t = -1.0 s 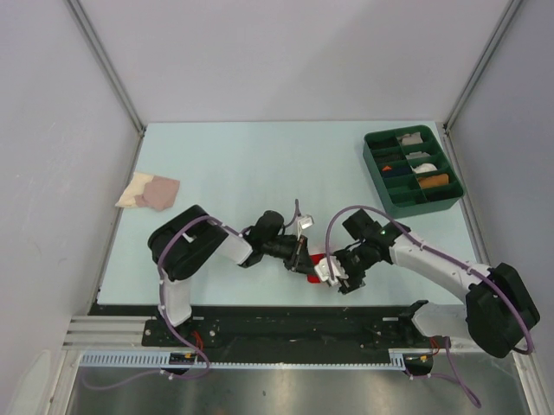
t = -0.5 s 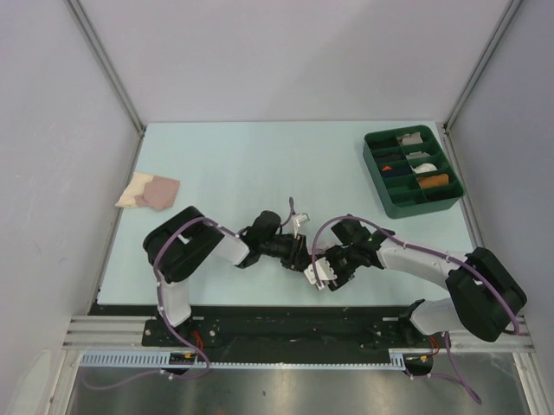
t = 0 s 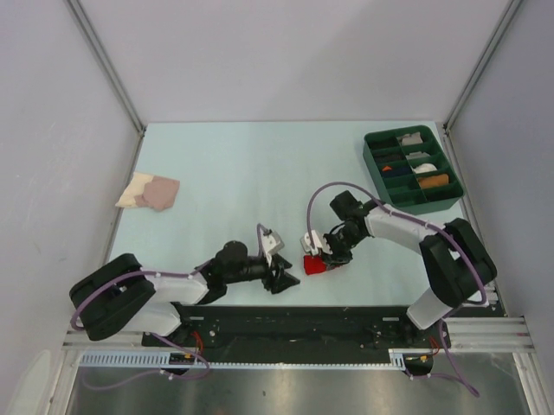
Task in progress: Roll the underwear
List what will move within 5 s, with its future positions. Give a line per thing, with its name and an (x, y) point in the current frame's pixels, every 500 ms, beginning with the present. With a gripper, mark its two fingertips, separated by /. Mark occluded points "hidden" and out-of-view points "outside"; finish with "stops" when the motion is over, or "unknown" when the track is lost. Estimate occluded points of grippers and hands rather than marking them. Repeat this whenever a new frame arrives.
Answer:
red underwear: (316, 264) (327, 268) (335, 269) (339, 263) (339, 263) (339, 263) (338, 263) (339, 258) (357, 226) (401, 167) (405, 169)
robot's left gripper: (292, 265)/(300, 280) (316, 267)/(320, 287) (328, 268)/(328, 268) (334, 260)/(334, 260) (333, 261)/(333, 261) (333, 260)/(333, 260) (332, 260)/(332, 260) (303, 246)/(311, 253) (255, 203)/(276, 216) (246, 212)/(267, 227) (251, 219)/(271, 233)
robot's right gripper: (326, 269)/(324, 264) (330, 274)/(328, 271) (334, 274)/(332, 270) (344, 267)/(343, 257) (341, 260)/(341, 250) (337, 266)/(339, 254) (337, 264)/(338, 258) (337, 261)/(337, 260) (352, 216)/(352, 215) (404, 152)/(405, 151) (407, 165)/(407, 164)

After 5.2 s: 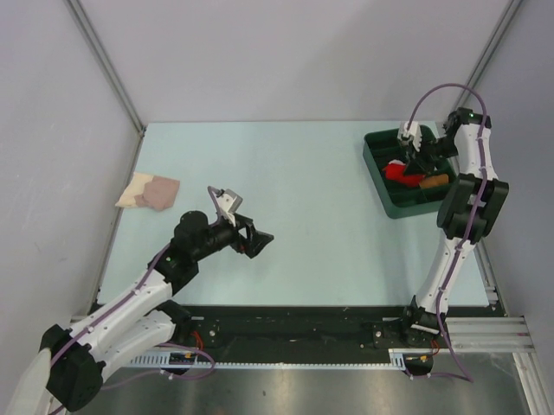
red underwear: (403, 174) (401, 178) (400, 182) stops
robot's left gripper: (253, 221)/(272, 235) (254, 223)/(273, 237) (254, 225)/(273, 238) (255, 227)/(274, 240) (255, 227)/(274, 240) (254, 226)/(274, 239) (252, 225)/(272, 238) (251, 225)/(271, 238) (250, 224)/(270, 238) (221, 202)/(247, 213) (198, 209)/(227, 219)
robot's right gripper: (404, 173)/(404, 171) (404, 175)/(404, 174) (400, 186)/(400, 184) (396, 193)/(396, 192) (397, 196)/(397, 190) (404, 191)/(405, 177) (408, 185)/(410, 170) (407, 180)/(408, 175) (409, 180)/(411, 174) (408, 167)/(429, 148) (404, 159)/(434, 156)

